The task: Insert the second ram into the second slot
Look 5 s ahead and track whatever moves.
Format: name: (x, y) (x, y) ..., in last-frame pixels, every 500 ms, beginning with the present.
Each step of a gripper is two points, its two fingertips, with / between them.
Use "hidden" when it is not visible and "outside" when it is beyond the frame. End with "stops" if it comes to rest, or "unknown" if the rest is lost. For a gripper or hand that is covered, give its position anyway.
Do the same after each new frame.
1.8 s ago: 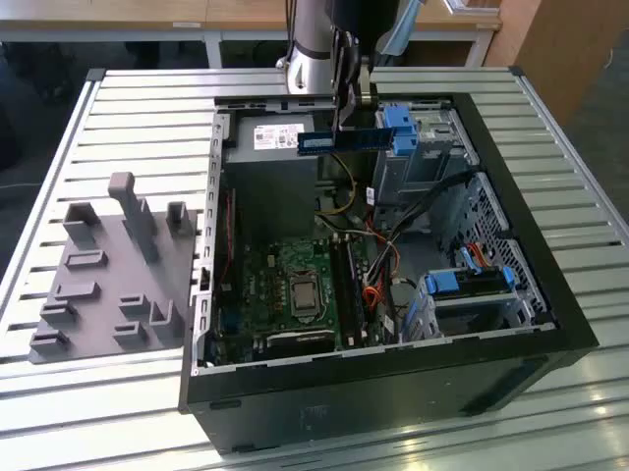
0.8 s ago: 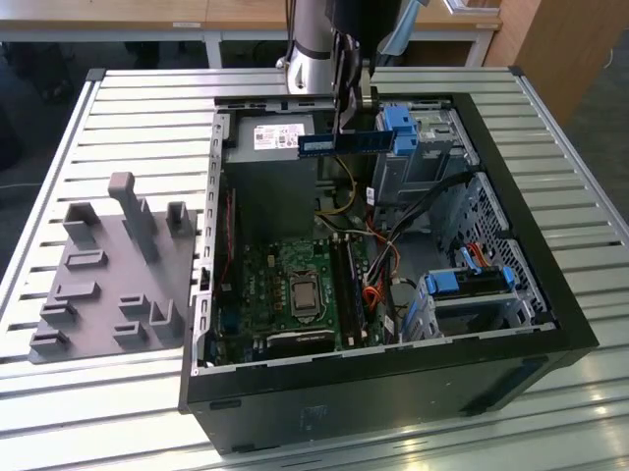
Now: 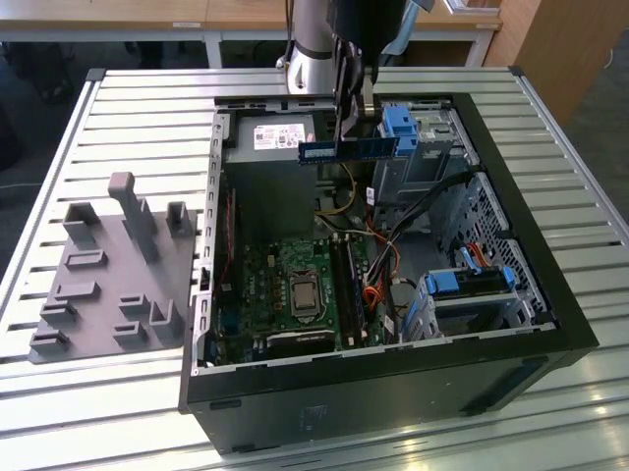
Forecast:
blue RAM stick: (348, 150) (349, 158) (350, 166) (350, 167) (351, 168) stops
black robot gripper: (348, 152)/(347, 145) (349, 160)/(348, 153) (350, 168)/(350, 161) (350, 169)/(350, 162) (350, 170)/(350, 163) stops

